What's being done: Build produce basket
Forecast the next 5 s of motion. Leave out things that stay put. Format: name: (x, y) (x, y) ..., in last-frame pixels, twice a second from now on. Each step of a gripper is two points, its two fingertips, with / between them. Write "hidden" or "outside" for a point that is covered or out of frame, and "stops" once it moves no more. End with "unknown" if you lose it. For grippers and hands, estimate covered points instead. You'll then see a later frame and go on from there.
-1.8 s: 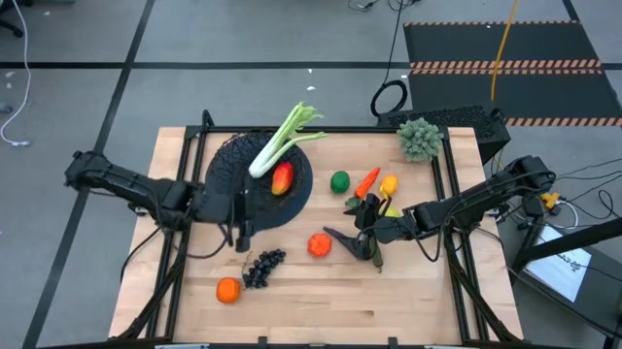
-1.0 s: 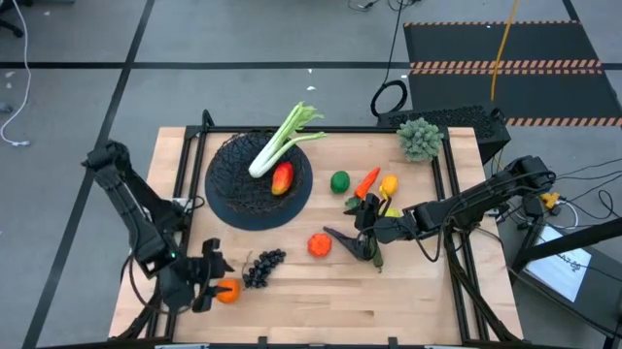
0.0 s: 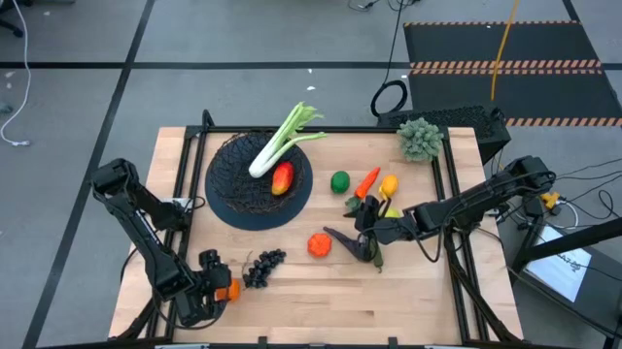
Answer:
orange: (228, 290) (228, 290) (228, 294) (242, 285) (258, 227) hidden hidden hidden hidden hidden (241, 158)
robot's left gripper: (228, 271)/(230, 299) (228, 275)/(230, 303) (229, 282)/(230, 304) (243, 279)/(240, 305) (261, 213)/(261, 238) (253, 159)/(259, 182) (235, 146)/(248, 162) (240, 144)/(254, 163) (243, 145)/(258, 162) (258, 166)/(267, 183) (264, 175)/(271, 192)
robot's right gripper: (339, 238)/(344, 216) (340, 240)/(344, 218) (339, 240)/(344, 218) (340, 242)/(344, 220) (340, 242)/(344, 219) (340, 239)/(344, 217) (340, 240)/(344, 217) (340, 238)/(344, 216) (339, 236)/(344, 214) (337, 206)/(350, 189) (340, 200)/(347, 182)

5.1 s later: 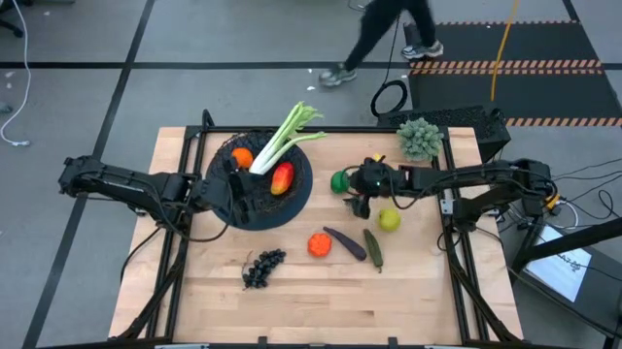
carrot with green leaves: (363, 187) (363, 187) (363, 187) (363, 188) (361, 191) (356, 201) (345, 204) (329, 208) (324, 208) (318, 208) (311, 206)
robot's left gripper: (265, 176)/(271, 193) (263, 177)/(269, 194) (265, 179)/(270, 197) (265, 180)/(270, 197) (265, 180)/(270, 197) (265, 180)/(270, 197) (269, 182)/(274, 199) (279, 189)/(282, 207) (301, 203)/(302, 222) (318, 205)/(320, 232) (319, 206)/(321, 220)
robot's right gripper: (343, 198)/(348, 178) (356, 186)/(357, 166) (360, 191)/(357, 171) (363, 196)/(358, 178) (362, 195)/(359, 185) (358, 203)/(355, 195) (345, 206)/(345, 197) (328, 215)/(328, 206) (318, 219)/(318, 209) (313, 215)/(313, 206) (313, 214)/(314, 204)

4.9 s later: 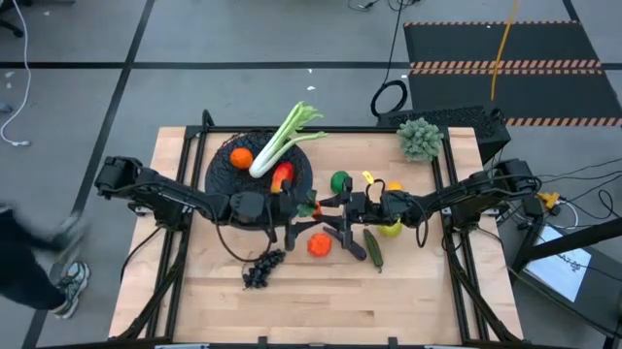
carrot with green leaves: (314, 208) (297, 197) (280, 186) (258, 153) (260, 142) (247, 124) (244, 129) (245, 136) stops
robot's left gripper: (319, 205)/(321, 221) (319, 209)/(320, 218) (289, 181)/(292, 191) (260, 155)/(265, 163) (257, 149)/(264, 155) (247, 131)/(254, 133) (244, 133)/(253, 136) (230, 124)/(248, 131) (219, 145)/(228, 154) (227, 159)/(231, 167) (233, 164)/(236, 172)
robot's right gripper: (313, 214)/(314, 204) (316, 222)/(317, 204) (331, 222)/(331, 202) (332, 222)/(333, 204) (333, 223)/(333, 204) (333, 226)/(333, 207) (333, 226)/(333, 207) (334, 227)/(334, 208) (335, 218)/(339, 201) (330, 213)/(337, 197) (331, 192)/(343, 173)

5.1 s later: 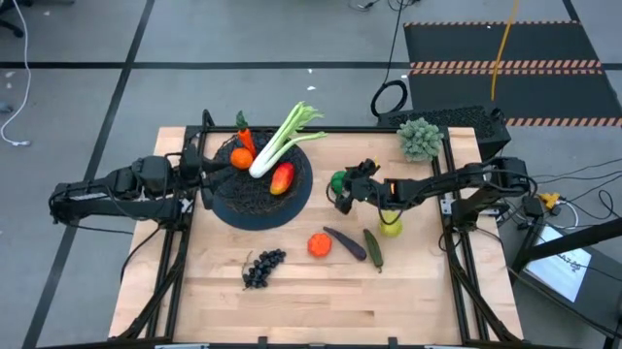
green lime: (340, 182) (340, 182) (339, 181) (336, 184) (333, 189) (327, 193) (311, 192) (284, 190) (260, 189) (249, 191) (241, 187)
robot's right gripper: (332, 187)/(345, 168) (331, 184)/(347, 172) (329, 186)/(345, 172) (328, 188)/(343, 175) (323, 193)/(334, 180) (323, 199)/(332, 184) (312, 195)/(319, 177) (266, 198)/(275, 178) (258, 190)/(270, 173) (263, 183)/(276, 164) (282, 195)/(294, 172)

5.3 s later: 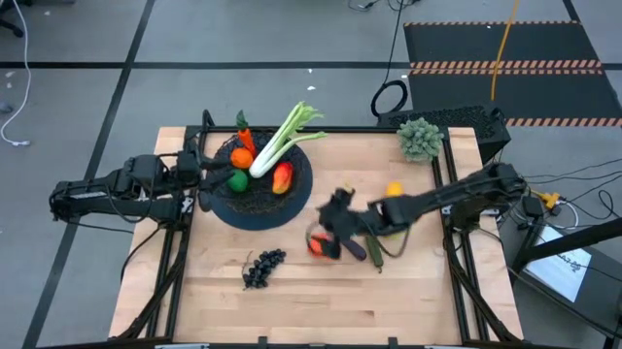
robot's left gripper: (235, 163)/(237, 173) (240, 170)/(241, 180) (257, 174)/(259, 184) (259, 172)/(261, 183) (261, 178)/(262, 188) (277, 195)/(277, 211) (292, 212)/(289, 234) (298, 225)/(293, 246) (316, 232)/(311, 252) (325, 235)/(321, 247) (324, 236)/(321, 248)
robot's right gripper: (311, 235)/(317, 209) (323, 249)/(327, 224) (320, 253)/(322, 229) (320, 254)/(321, 232) (320, 251)/(321, 230) (325, 245)/(326, 224) (325, 246)/(327, 227) (325, 248)/(326, 230) stops

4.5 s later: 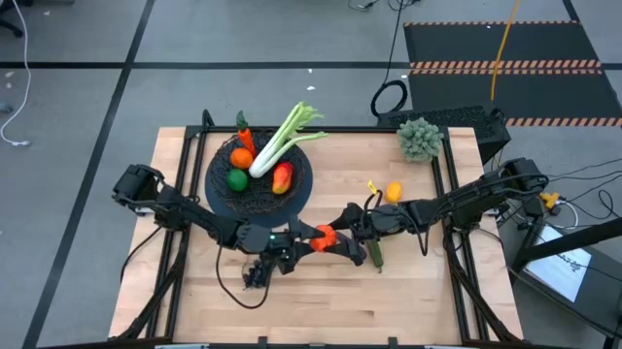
orange-red bell pepper: (323, 238) (320, 234) (318, 229) (311, 216) (309, 222) (294, 204) (280, 186) (265, 168) (264, 176) (253, 193) (251, 196)
robot's left gripper: (325, 235)/(321, 247) (324, 236)/(321, 248) (319, 223)/(318, 236) (308, 205)/(314, 226) (306, 213)/(311, 230) (294, 200)/(299, 221) (266, 158)/(276, 174) (263, 159)/(273, 174) (263, 162)/(275, 175) (261, 155)/(278, 174) (258, 163)/(272, 185)
robot's right gripper: (323, 248)/(324, 229) (325, 251)/(325, 229) (337, 247)/(335, 222) (348, 234)/(354, 206) (349, 233)/(356, 205) (350, 234)/(357, 207) (351, 235)/(358, 211) (352, 241)/(357, 216) (350, 233)/(356, 209) (349, 231)/(356, 206) (358, 237)/(365, 215)

